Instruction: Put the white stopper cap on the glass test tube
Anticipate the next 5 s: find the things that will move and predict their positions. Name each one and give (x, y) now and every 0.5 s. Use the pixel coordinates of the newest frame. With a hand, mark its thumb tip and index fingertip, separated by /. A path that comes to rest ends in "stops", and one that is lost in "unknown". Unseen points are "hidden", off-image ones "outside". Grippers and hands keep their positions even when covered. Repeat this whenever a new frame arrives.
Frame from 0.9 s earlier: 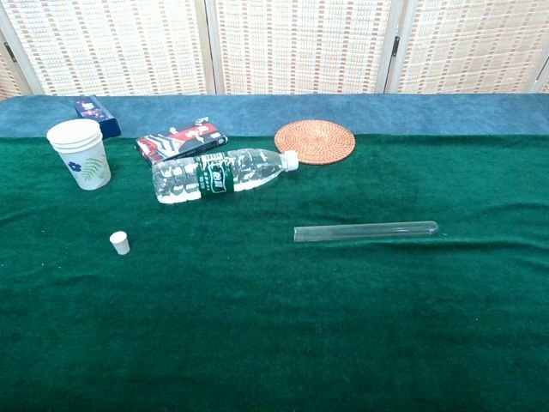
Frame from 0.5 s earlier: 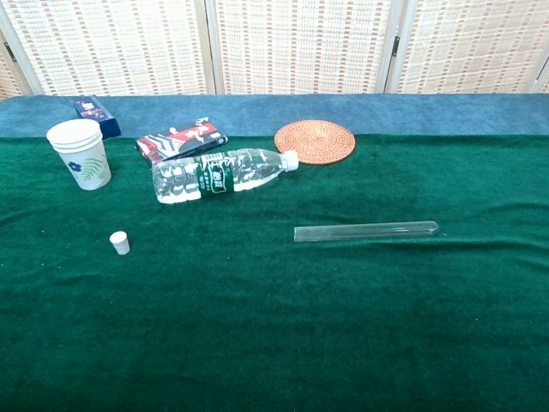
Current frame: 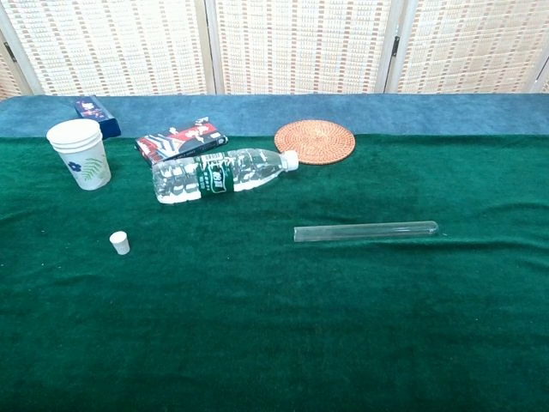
white stopper cap: (120, 243) (120, 243) (120, 243) (120, 243) (120, 243) (119, 241) (107, 225) (77, 208) (61, 210) (59, 217) (56, 220)
left robot hand: outside (57, 196)/(72, 179) (99, 231)/(121, 212) (116, 244)/(133, 225) (115, 247)/(131, 230) (113, 244)/(126, 231) (100, 227)/(112, 214) (68, 212)/(80, 197) (52, 214)/(65, 198) (50, 221)/(62, 206) (47, 224)/(58, 209)
right robot hand: outside outside outside outside outside outside outside (477, 191)/(443, 168) (429, 211)/(402, 191) (387, 235)/(368, 219) (372, 243)/(356, 228)

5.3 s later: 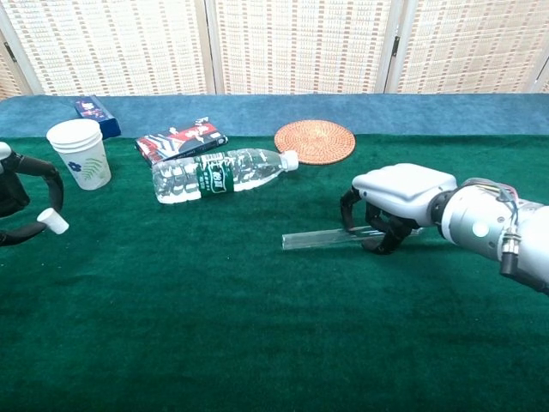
white stopper cap: (53, 221) (47, 217) (53, 144) (81, 99) (112, 102) (120, 107) (123, 111) (128, 116) (139, 122) (165, 139) (221, 202)
glass test tube: (353, 236) (348, 225) (330, 195) (275, 180) (229, 178) (220, 174) (213, 174) (207, 178) (214, 179) (240, 181) (291, 208)
left robot hand: (45, 225)/(56, 209) (38, 221)/(49, 206) (42, 148)/(53, 130) (67, 104)/(78, 84) (98, 107)/(111, 86) (106, 112)/(120, 91) (110, 115)/(122, 95) (116, 120)/(128, 99) (117, 136)/(135, 71) (104, 160)/(130, 37) (54, 181)/(84, 65)
right robot hand: (364, 245)/(350, 230) (360, 234)/(347, 219) (343, 210)/(331, 196) (289, 201)/(280, 186) (243, 201)/(236, 187) (234, 197)/(228, 184) (226, 196)/(221, 182) (217, 198)/(212, 184) (222, 198)/(218, 184) (248, 197)/(243, 185) (302, 220)/(293, 206)

